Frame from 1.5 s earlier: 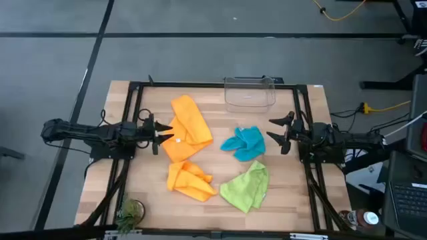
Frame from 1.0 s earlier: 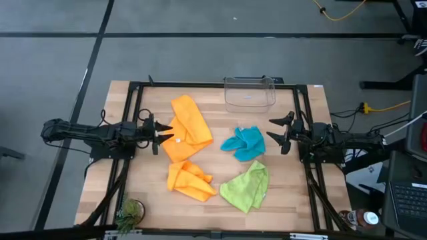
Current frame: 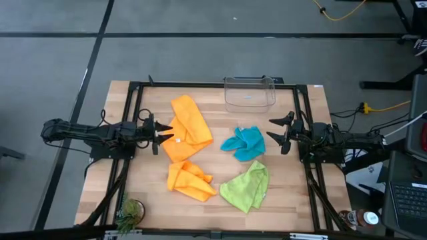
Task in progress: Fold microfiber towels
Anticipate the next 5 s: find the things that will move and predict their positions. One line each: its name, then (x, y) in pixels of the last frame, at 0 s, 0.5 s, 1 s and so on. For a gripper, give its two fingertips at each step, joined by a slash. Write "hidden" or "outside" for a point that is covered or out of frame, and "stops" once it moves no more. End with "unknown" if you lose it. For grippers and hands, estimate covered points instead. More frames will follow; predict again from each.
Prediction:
robot's left gripper: (173, 129)/(174, 135) (173, 130)/(174, 136) (173, 130)/(174, 135) (174, 132)/(175, 137) (173, 129)/(174, 134) (173, 124)/(174, 130) (171, 120)/(171, 130) (179, 123)/(180, 133) stops
robot's right gripper: (267, 132)/(269, 121) (269, 130)/(271, 119) (267, 129)/(269, 119) (264, 135)/(264, 125) (265, 132)/(266, 120) (265, 139)/(265, 126) (264, 137)/(264, 128) (252, 135)/(252, 125) (245, 140)/(247, 131) (220, 139)/(221, 130) (197, 150)/(196, 140)

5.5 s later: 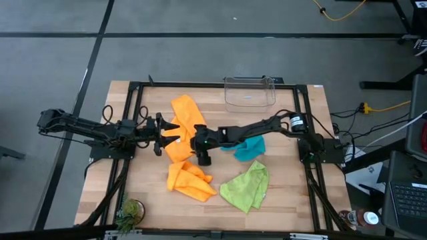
crumpled orange towel: (190, 181) (190, 181) (190, 181) (206, 162) (227, 139) (249, 123) (261, 133) (263, 136) stops
robot's right gripper: (191, 152)/(190, 143) (193, 177)/(191, 168) (193, 184)/(191, 170) (198, 179)/(197, 174) (226, 146)/(226, 145) (258, 124)/(258, 123) (261, 129)/(263, 123) (241, 129)/(243, 120) (213, 145)/(214, 136) (196, 151)/(196, 143) (191, 150)/(191, 142)

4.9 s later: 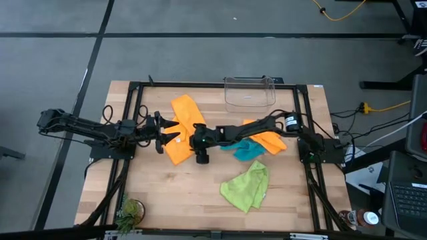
large orange towel: (187, 129) (187, 129) (187, 129) (187, 129) (187, 129) (187, 129) (187, 129) (187, 129) (188, 130) (189, 133) (194, 139)
robot's right gripper: (191, 150)/(190, 142) (191, 144)/(191, 137) (190, 147)/(190, 141) (190, 147)/(191, 141) (190, 145)/(190, 141) (191, 143)/(191, 141) (189, 146)/(190, 138) (189, 141)/(190, 135) (189, 138)/(189, 137) (192, 134)/(192, 134) (204, 138)/(204, 138)

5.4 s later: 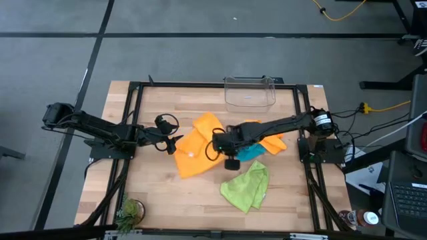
large orange towel: (203, 147) (209, 150) (216, 153) (216, 153) (216, 153) (216, 153) (214, 139) (213, 122) (204, 119) (199, 128) (201, 153)
robot's left gripper: (180, 127)/(184, 136) (194, 122)/(198, 131) (199, 124)/(200, 133) (205, 126)/(204, 135) (208, 125)/(206, 133) (207, 131)/(207, 132) (199, 118)/(199, 118) (174, 90)/(174, 90) (166, 82)/(166, 82) (164, 113)/(164, 113) (159, 131)/(159, 131)
robot's right gripper: (228, 153)/(228, 153) (245, 155)/(245, 155) (245, 155)/(245, 155) (245, 155)/(245, 155) (245, 155)/(245, 155) (245, 155)/(245, 155) (235, 133)/(235, 133) (224, 102)/(224, 102) (212, 89)/(212, 89) (215, 129)/(215, 129) (209, 136)/(209, 136)

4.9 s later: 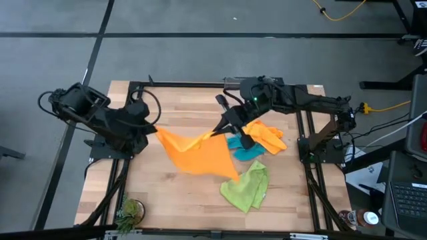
large orange towel: (202, 153) (202, 150) (194, 160) (181, 175) (195, 168) (197, 161) (197, 148) (200, 149) (202, 153) stops
robot's left gripper: (158, 130)/(158, 130) (158, 140)/(158, 140) (151, 153)/(151, 153) (137, 168)/(137, 168) (150, 155)/(150, 155) (150, 137)/(150, 137) (151, 122)/(151, 122) (167, 139)/(167, 139) (170, 157)/(170, 157) (175, 163)/(175, 163) (174, 163)/(176, 167)
robot's right gripper: (211, 135)/(211, 135) (213, 136)/(213, 136) (219, 149)/(219, 149) (206, 167)/(206, 167) (204, 143)/(204, 143) (206, 131)/(206, 131) (207, 114)/(207, 114) (219, 130)/(219, 130) (226, 148)/(225, 148) (226, 151)/(226, 150) (228, 159)/(225, 154)

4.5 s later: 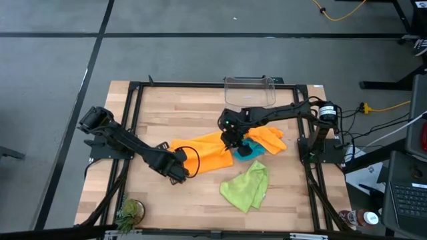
robot's left gripper: (175, 163)/(175, 163) (174, 163)/(176, 167) (175, 163)/(178, 168) (177, 163)/(179, 167) (178, 164)/(180, 168) (178, 164)/(180, 168) (178, 164)/(180, 168) (178, 164)/(180, 168) (178, 164)/(180, 168) (183, 169)/(184, 174) (178, 167)/(180, 172)
robot's right gripper: (226, 151)/(226, 150) (228, 159)/(225, 154) (230, 163)/(227, 158) (228, 165)/(225, 160) (229, 162)/(227, 157) (228, 163)/(227, 159) stops

